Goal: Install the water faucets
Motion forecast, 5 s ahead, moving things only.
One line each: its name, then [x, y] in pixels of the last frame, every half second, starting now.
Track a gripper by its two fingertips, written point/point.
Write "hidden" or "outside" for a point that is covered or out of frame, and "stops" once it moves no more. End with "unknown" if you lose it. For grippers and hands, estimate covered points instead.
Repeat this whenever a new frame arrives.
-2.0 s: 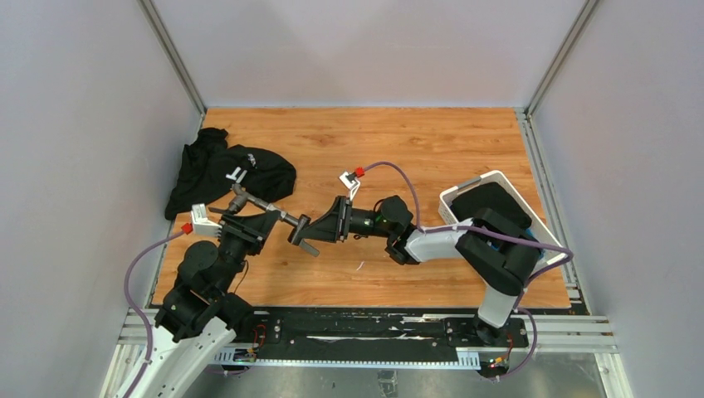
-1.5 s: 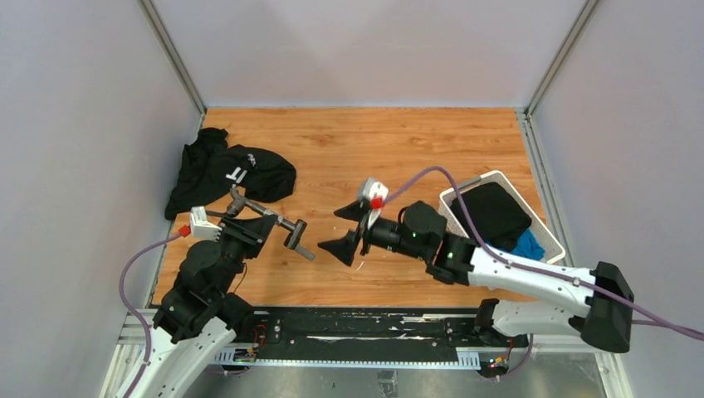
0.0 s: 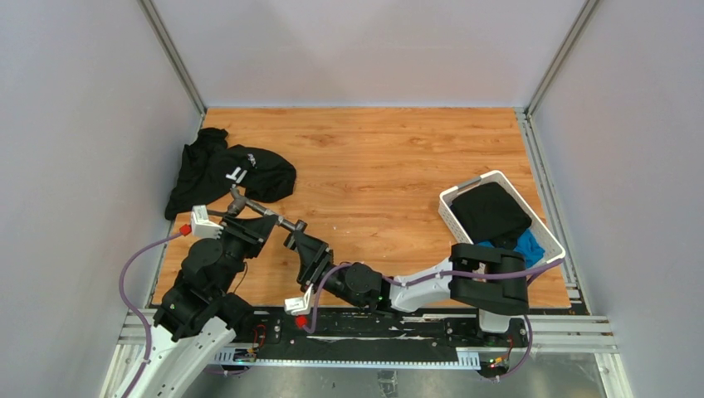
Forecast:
robot's right gripper: [295, 241]/[293, 234] [293, 238]/[293, 233] [293, 231]/[296, 225] [290, 224]/[294, 214] [312, 221]/[329, 197] [305, 252]/[302, 231] [295, 242]/[287, 237] [290, 231]/[289, 229] [294, 231]/[297, 222] [295, 227]/[298, 222] [306, 222]/[309, 221]

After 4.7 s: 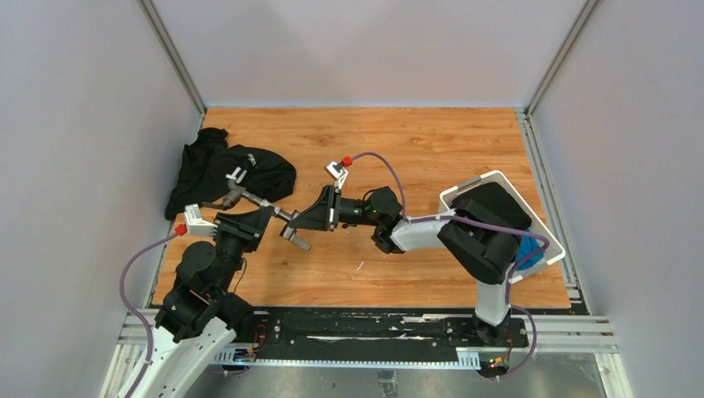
robot's right gripper: [289, 223]/[289, 223] [316, 215]/[330, 197] [313, 256]/[314, 228] [295, 239]/[296, 222] [293, 227]/[295, 221] [297, 218]/[302, 210] [294, 225]/[299, 218] [318, 231]/[336, 199] [297, 259]/[292, 246] [293, 236]/[287, 233] [292, 227]/[290, 225]

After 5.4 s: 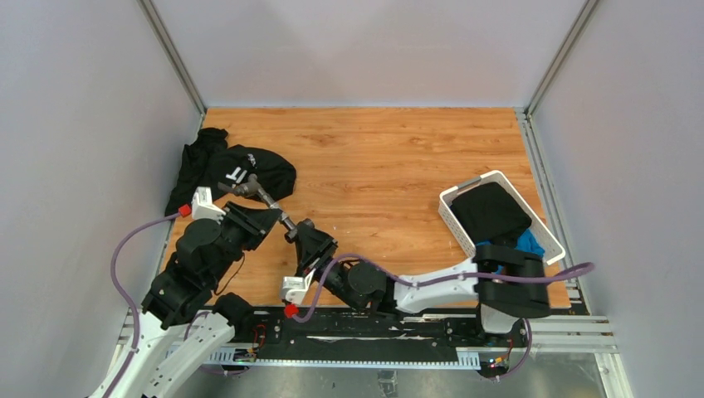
grey metal faucet and pipe assembly: [268, 204] [274, 209] [271, 206] [269, 205] [268, 206] [266, 206] [263, 207] [302, 206] [343, 206] [357, 212] [346, 216]
robot's left gripper: [275, 213]/[278, 208] [275, 215]/[278, 210] [272, 214]/[275, 209] [272, 215]/[275, 210] [273, 214]/[275, 209] [276, 215]/[279, 210] [273, 214]/[275, 210] [306, 223]/[310, 220] [344, 207]/[349, 205] [347, 203]/[367, 199] [309, 177]/[338, 178]
robot's right gripper: [294, 232]/[296, 225] [293, 239]/[293, 237] [290, 260]/[299, 233] [279, 241]/[283, 235] [287, 235]/[291, 231] [295, 233]/[301, 229] [305, 223]/[313, 218] [368, 195]/[395, 187] [396, 208]/[424, 201] [408, 211]/[438, 204] [410, 202]/[444, 196]

